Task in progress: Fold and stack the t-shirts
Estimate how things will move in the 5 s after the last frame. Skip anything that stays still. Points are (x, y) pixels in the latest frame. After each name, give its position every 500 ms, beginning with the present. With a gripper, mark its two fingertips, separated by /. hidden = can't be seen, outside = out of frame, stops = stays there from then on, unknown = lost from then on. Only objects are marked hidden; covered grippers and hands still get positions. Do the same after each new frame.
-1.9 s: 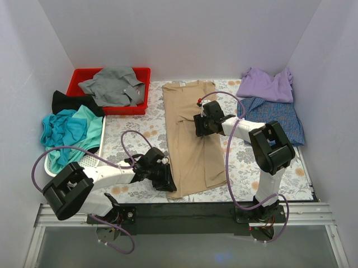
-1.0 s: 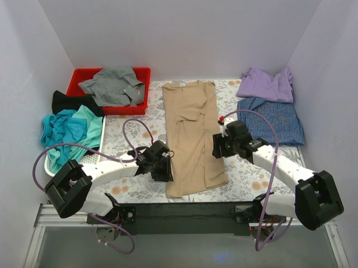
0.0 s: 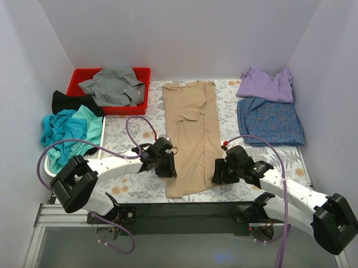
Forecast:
tan t-shirt: (194, 138) (194, 138) (194, 138) (194, 138) (194, 138) (193, 138) (193, 138) (192, 138) (192, 131) (192, 124) (191, 120)
robot's left gripper: (172, 176)/(176, 175) (172, 176)/(176, 175) (160, 169)/(173, 167) (161, 188)/(173, 185) (167, 189)/(176, 187) (170, 192)/(171, 191) (169, 190)/(170, 190) (166, 184)/(167, 184) (172, 164)/(173, 163) (169, 140)/(170, 140) (166, 129)/(167, 129)
robot's right gripper: (212, 181)/(222, 180) (215, 190)/(226, 191) (218, 178)/(232, 179) (225, 182)/(239, 185) (219, 179)/(230, 181) (220, 181)/(221, 181) (220, 184)/(220, 184) (218, 172)/(218, 172) (218, 155)/(218, 155) (213, 134)/(213, 134) (214, 124)/(214, 124)

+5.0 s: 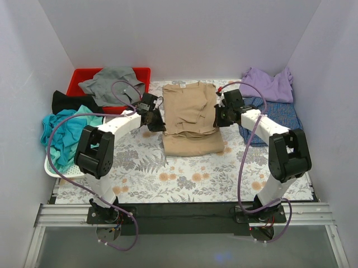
robot's left gripper: (165, 130)/(166, 130) (166, 126)/(169, 125) (171, 120)/(175, 119) (178, 136)/(180, 135) (175, 131)/(178, 130) (172, 130)/(175, 129) (165, 124)/(168, 123) (168, 116)/(170, 115) (177, 130)/(179, 129) (171, 121)/(174, 121) (171, 118)/(173, 118)
robot's right gripper: (214, 125)/(214, 125) (210, 120)/(219, 118) (200, 128)/(208, 126) (199, 137)/(206, 135) (200, 140)/(207, 139) (198, 127)/(205, 125) (204, 120)/(212, 118) (208, 115)/(217, 113) (204, 126)/(211, 124) (204, 129)/(212, 128) (204, 129)/(212, 128)

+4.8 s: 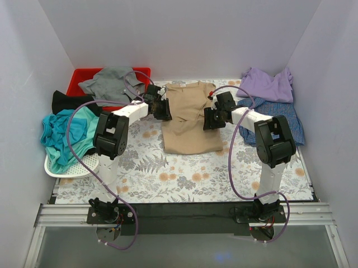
tan t-shirt: (191, 118) (191, 118) (191, 118) (192, 116) (192, 116) (193, 117) (194, 117) (194, 116) (193, 124) (191, 140) (189, 149)
robot's left gripper: (170, 119)/(172, 119) (173, 112)/(176, 112) (170, 131)/(173, 131) (165, 122)/(170, 122) (159, 121)/(174, 120) (157, 139)/(171, 137) (161, 142)/(174, 138) (170, 144)/(171, 144) (167, 152)/(168, 152) (169, 176)/(170, 176) (166, 183)/(168, 183)
robot's right gripper: (204, 129)/(212, 128) (204, 129)/(212, 128) (204, 129)/(212, 128) (204, 129)/(212, 128) (205, 130)/(213, 128) (212, 139)/(222, 138) (210, 147)/(220, 149) (207, 144)/(212, 145) (212, 154)/(212, 154) (219, 168)/(219, 168) (221, 174)/(221, 174)

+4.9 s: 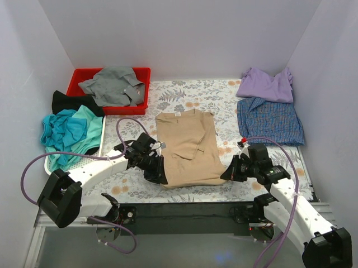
tan t-shirt: (189, 150) (188, 142) (187, 134) (184, 125) (182, 118) (182, 117) (182, 117) (182, 117) (184, 114) stops
robot's left gripper: (166, 185)/(167, 185) (171, 164)/(172, 163) (162, 132)/(163, 132) (164, 122)/(165, 121) (157, 102)/(160, 100) (158, 99)/(162, 98) (163, 113)/(167, 112) (166, 104)/(170, 103) (167, 100)/(171, 99) (162, 93)/(166, 93) (161, 101)/(165, 100)
robot's right gripper: (222, 176)/(222, 176) (219, 152)/(219, 152) (208, 125)/(208, 125) (204, 109)/(206, 109) (207, 100)/(214, 99) (189, 107)/(195, 105) (186, 113)/(192, 113) (192, 111)/(197, 110) (197, 108)/(204, 107) (207, 100)/(214, 98) (201, 105)/(207, 104)

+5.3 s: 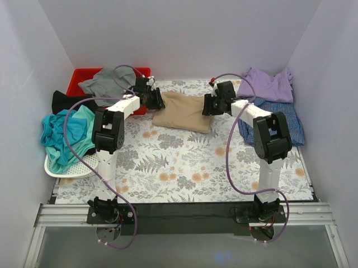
tan t-shirt: (183, 112) (184, 112) (184, 113) (184, 116) (186, 126) (192, 141) (195, 144) (195, 144) (195, 144) (192, 142) (191, 141)
robot's left gripper: (160, 108)/(164, 107) (160, 110)/(164, 109) (161, 114)/(166, 113) (161, 115)/(173, 112) (157, 130)/(169, 126) (164, 145)/(178, 142) (169, 128)/(184, 126) (176, 135)/(189, 132) (173, 134)/(187, 131) (166, 130)/(181, 129) (167, 140)/(182, 138)
robot's right gripper: (202, 113)/(209, 112) (207, 117)/(218, 118) (203, 107)/(214, 109) (199, 113)/(201, 113) (205, 126)/(205, 126) (213, 145)/(213, 145) (214, 131)/(225, 128) (198, 139)/(209, 135) (209, 143)/(221, 141) (219, 139)/(233, 137) (201, 147)/(213, 145)

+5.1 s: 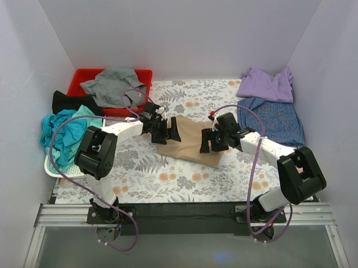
tan t-shirt: (191, 141) (191, 140) (189, 138) (189, 138) (189, 138) (189, 138) (185, 140) (183, 139) (200, 112) (227, 87) (253, 78)
robot's left gripper: (167, 143)/(181, 140) (165, 145)/(179, 142) (163, 151)/(178, 147) (152, 129)/(169, 125) (146, 138)/(162, 133) (153, 140)/(168, 134) (165, 139)/(176, 132) (165, 139)/(177, 133) (162, 135)/(175, 130) stops
robot's right gripper: (200, 150)/(212, 149) (206, 153)/(219, 152) (205, 141)/(218, 139) (213, 130)/(227, 128) (212, 130)/(224, 130) (201, 131)/(210, 130) (186, 136)/(192, 135) (191, 136)/(191, 136) (214, 88)/(214, 88) (246, 80)/(246, 80) (271, 68)/(271, 68)

